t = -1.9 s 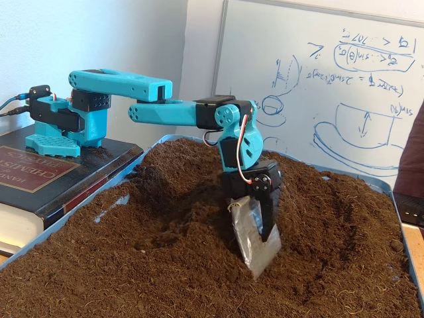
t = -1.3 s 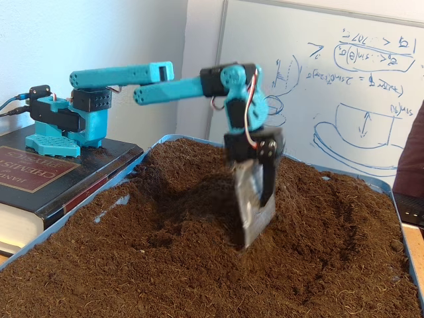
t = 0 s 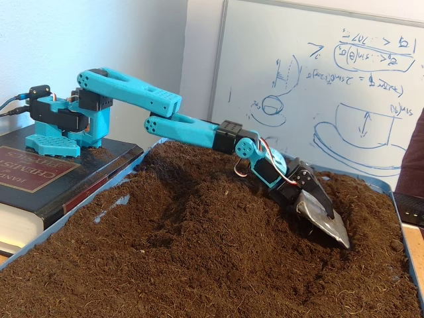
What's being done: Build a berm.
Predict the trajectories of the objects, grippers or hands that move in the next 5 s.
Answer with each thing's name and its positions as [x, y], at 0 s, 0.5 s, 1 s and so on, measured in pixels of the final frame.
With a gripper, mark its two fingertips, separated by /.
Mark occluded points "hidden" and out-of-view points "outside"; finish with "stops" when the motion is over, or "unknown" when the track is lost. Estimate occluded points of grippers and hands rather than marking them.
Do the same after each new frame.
silver scoop blade: [323, 219] [303, 214] [281, 204] [269, 185] [291, 157] [295, 157] [289, 167] [282, 177] [307, 156] [316, 182] [306, 210]
black robot gripper: [327, 223]/[333, 219] [306, 217]/[313, 215] [283, 208]/[289, 208] [271, 189]/[278, 188] [294, 162]/[301, 161] [298, 162]/[304, 160] [290, 171]/[297, 170] [283, 181]/[289, 180] [310, 161]/[316, 159] [320, 187]/[326, 184] [309, 215]/[316, 213]

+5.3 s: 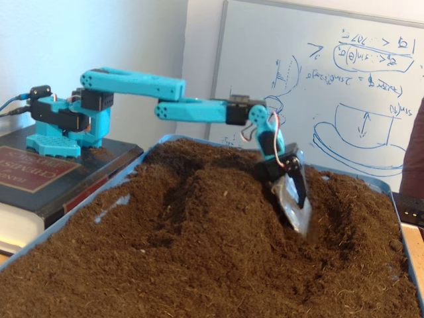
silver scoop blade: [293, 203] [276, 182] [321, 170] [301, 238] [257, 213] [243, 181] [228, 149] [214, 117] [204, 135] [195, 154] [185, 173]
black robot gripper: [295, 210]/[301, 209] [278, 187]/[284, 187] [327, 173]/[333, 170] [307, 242]/[313, 240] [258, 217]/[263, 218] [243, 186]/[248, 187] [228, 155]/[234, 156] [213, 123]/[219, 125] [204, 144]/[212, 145] [196, 164]/[204, 166] [188, 184]/[196, 186]

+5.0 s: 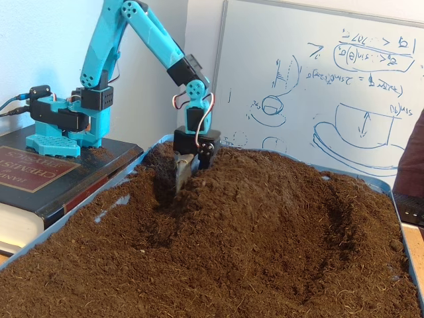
silver scoop blade: [185, 173] [194, 167] [203, 161] [212, 154] [192, 162] [172, 169] [178, 160] [150, 153] [122, 180] [144, 199] [157, 203]
black robot gripper: [188, 184]/[196, 186] [197, 177]/[205, 178] [205, 170]/[213, 171] [214, 162]/[222, 163] [193, 168]/[200, 168] [173, 173]/[179, 174] [179, 166]/[185, 165] [153, 161]/[159, 162] [123, 184]/[129, 185] [144, 201]/[152, 202] [158, 208]/[166, 210]

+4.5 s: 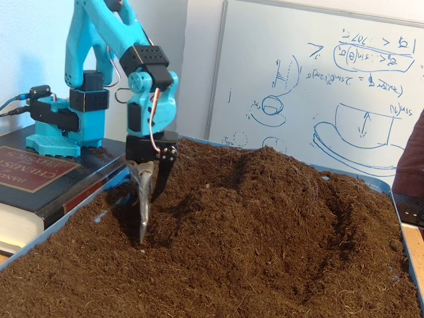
silver scoop blade: [144, 199] [157, 203] [169, 208] [188, 206] [211, 196] [217, 189] [205, 173] [174, 168] [157, 181] [175, 191] [190, 192]
black robot gripper: [144, 201]/[152, 202] [158, 208]/[166, 210] [172, 215]/[180, 217] [193, 214]/[202, 216] [215, 206]/[224, 208] [221, 199]/[230, 199] [207, 182]/[215, 180] [175, 174]/[182, 173] [158, 187]/[165, 187] [178, 201]/[187, 201] [195, 203]/[204, 202]

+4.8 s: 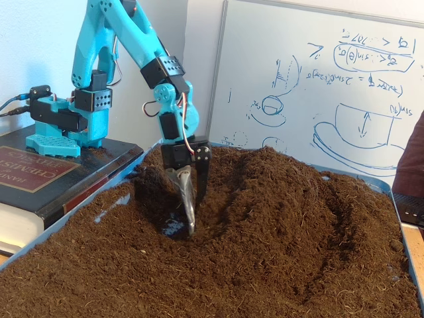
silver scoop blade: [185, 197] [198, 183] [210, 169] [225, 153] [240, 134] [268, 129] [305, 134] [342, 139] [337, 189] [322, 206] [307, 205]
black robot gripper: [190, 209]/[199, 209] [203, 194]/[212, 193] [216, 180]/[225, 178] [230, 160]/[239, 157] [244, 140]/[252, 136] [272, 134]/[279, 130] [308, 138]/[315, 133] [345, 141]/[351, 137] [341, 190]/[347, 186] [326, 208]/[332, 205] [310, 208]/[316, 205]

